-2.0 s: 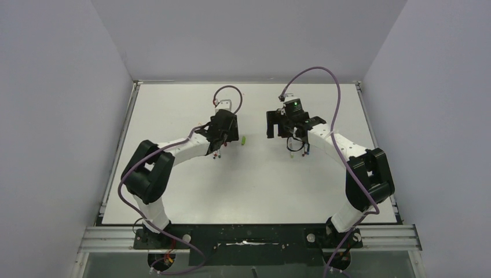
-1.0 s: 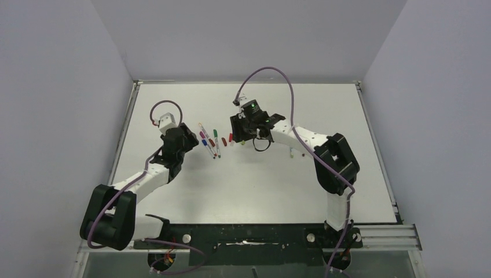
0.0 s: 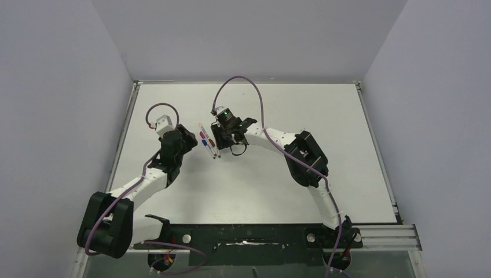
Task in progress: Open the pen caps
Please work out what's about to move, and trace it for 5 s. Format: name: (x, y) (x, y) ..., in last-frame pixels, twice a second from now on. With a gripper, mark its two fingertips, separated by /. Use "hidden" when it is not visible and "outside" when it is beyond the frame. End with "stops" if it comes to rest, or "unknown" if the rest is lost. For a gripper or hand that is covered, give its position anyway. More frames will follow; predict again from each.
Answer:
white pen body with green tip: (217, 145) (217, 145) (218, 145) (219, 144) (222, 145) (231, 148) (233, 150) (234, 151) (231, 151) stops
left gripper: (192, 134)/(197, 144) (192, 134)/(197, 144) (192, 134)/(197, 144) (192, 134)/(197, 144) (193, 133)/(198, 143) (203, 129)/(205, 139) (216, 131)/(216, 139) (227, 133)/(226, 139) stops
right gripper: (218, 148)/(226, 146) (215, 148)/(222, 147) (216, 149)/(222, 147) (219, 148)/(223, 147) (222, 151)/(225, 149) (232, 154)/(236, 153) (233, 155)/(237, 153) (234, 155)/(238, 154) (230, 155)/(234, 154) stops

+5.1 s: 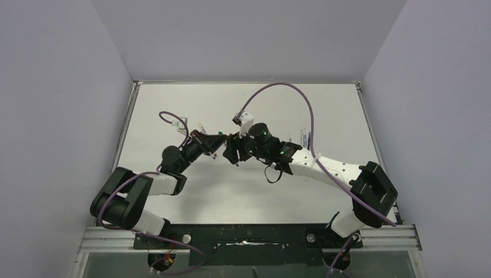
white pen body with green tip: (229, 151) (230, 155) (234, 167) (240, 194) (250, 180) (291, 145) (294, 145) (297, 146) stops
dark green pen cap: (221, 135) (223, 138) (225, 148) (213, 141) (205, 131) hidden (209, 135) (210, 136) (211, 136) hidden hidden
left gripper: (227, 135)/(226, 138) (228, 138)/(227, 142) (230, 149)/(229, 152) (220, 141)/(220, 144) (213, 131)/(213, 134) (214, 134)/(214, 137) (216, 134)/(216, 137) (216, 135)/(216, 138) (218, 136)/(218, 139) (224, 138)/(225, 141) (230, 141)/(232, 143)
right gripper: (226, 157)/(232, 155) (227, 156)/(233, 155) (230, 167)/(235, 167) (236, 194)/(241, 193) (246, 178)/(251, 177) (289, 145)/(294, 145) (292, 144)/(296, 144) (294, 144)/(299, 144) (295, 144)/(301, 144) (291, 143)/(300, 143) (287, 142)/(298, 142)

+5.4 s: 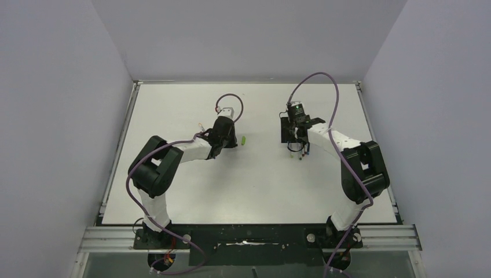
left gripper: (234, 143)/(237, 144) (224, 139)/(228, 144) (212, 135)/(217, 143) (201, 132)/(207, 143) (192, 134)/(198, 144) (189, 133)/(194, 143) (186, 132)/(191, 143) (182, 132)/(189, 143) (179, 132)/(187, 143) (176, 132)/(185, 143) (181, 132)/(189, 143)
right gripper: (284, 142)/(297, 142) (275, 143)/(288, 143) (266, 144)/(277, 143) (252, 146)/(262, 145) (224, 151)/(232, 148) (215, 152)/(222, 149) (212, 153)/(219, 150) (211, 154)/(218, 151) (211, 154)/(217, 151) (211, 154)/(216, 151) (217, 154)/(221, 152)

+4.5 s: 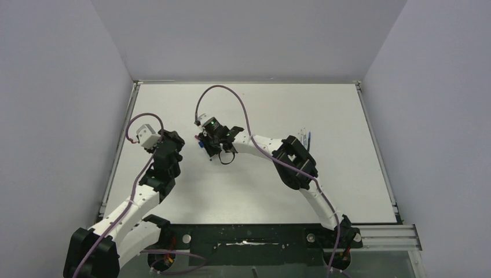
white pen body with magenta tip: (207, 146) (212, 147) (219, 148) (218, 148) (216, 149) (215, 149) (215, 149) (215, 151) (216, 152) (217, 152) (221, 159)
magenta pen cap: (198, 137) (203, 137) (209, 138) (207, 138) (206, 139) (205, 139) (205, 139) hidden hidden hidden hidden
left gripper: (176, 132)/(185, 143) (181, 132)/(189, 143) (193, 131)/(199, 143) (198, 131)/(200, 142) (203, 131)/(201, 141) (206, 132)/(202, 140) (207, 134)/(204, 139) (208, 136)/(206, 140) stops
right gripper: (211, 154)/(216, 151) (216, 154)/(220, 152) (224, 156)/(228, 154) (221, 156)/(225, 154) (219, 156)/(223, 154) (218, 156)/(221, 153) (216, 155)/(220, 153) (214, 153)/(218, 151) (213, 151)/(218, 150) (214, 151)/(219, 150) (217, 159)/(222, 158)

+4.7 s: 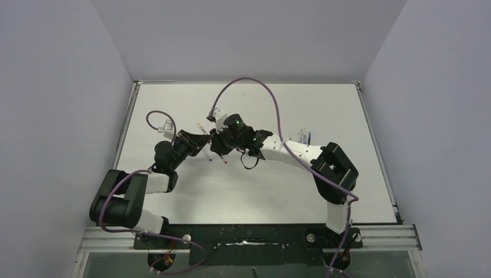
white pen body with magenta tip: (218, 151) (223, 166) (228, 181) (233, 196) (257, 163) (291, 143) (295, 147) stops
left gripper: (211, 136)/(209, 139) (208, 135)/(207, 138) (206, 134)/(205, 137) (203, 134)/(203, 137) (203, 134)/(202, 137) (203, 134)/(202, 137) (203, 134)/(203, 137) (206, 134)/(205, 137) (213, 133)/(212, 137) (219, 136)/(218, 140) (223, 142)/(221, 145)
right gripper: (215, 151)/(219, 150) (220, 166)/(224, 164) (224, 180)/(229, 179) (229, 195)/(234, 193) (254, 162)/(259, 160) (288, 143)/(293, 143) (292, 145)/(297, 145) (291, 145)/(298, 145) (289, 144)/(298, 144) stops

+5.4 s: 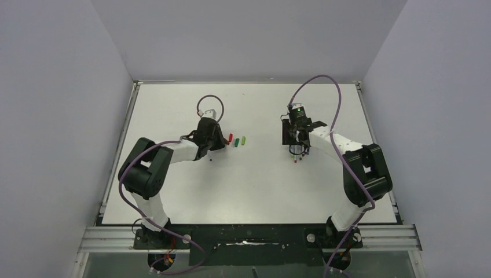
white pen with brown cap and orange end: hidden hidden (207, 134) (207, 134) (207, 134) (207, 134) (207, 133) (213, 132) (220, 132) (223, 136) (225, 141)
left gripper: (226, 143)/(223, 147) (229, 141)/(222, 146) (205, 135)/(207, 146) (193, 130)/(197, 146) (191, 130)/(194, 148) (191, 131)/(193, 149) (191, 131)/(194, 149) (192, 130)/(195, 149) (199, 131)/(200, 149) (212, 134)/(211, 149) (226, 136)/(222, 149)
right gripper: (284, 144)/(296, 144) (276, 144)/(288, 143) (243, 142)/(253, 140) (221, 142)/(230, 139) (215, 144)/(223, 141) (214, 144)/(220, 141) (214, 142)/(218, 140) (220, 141)/(224, 139) (228, 144)/(231, 141) (230, 149)/(233, 146) (233, 154)/(235, 151)

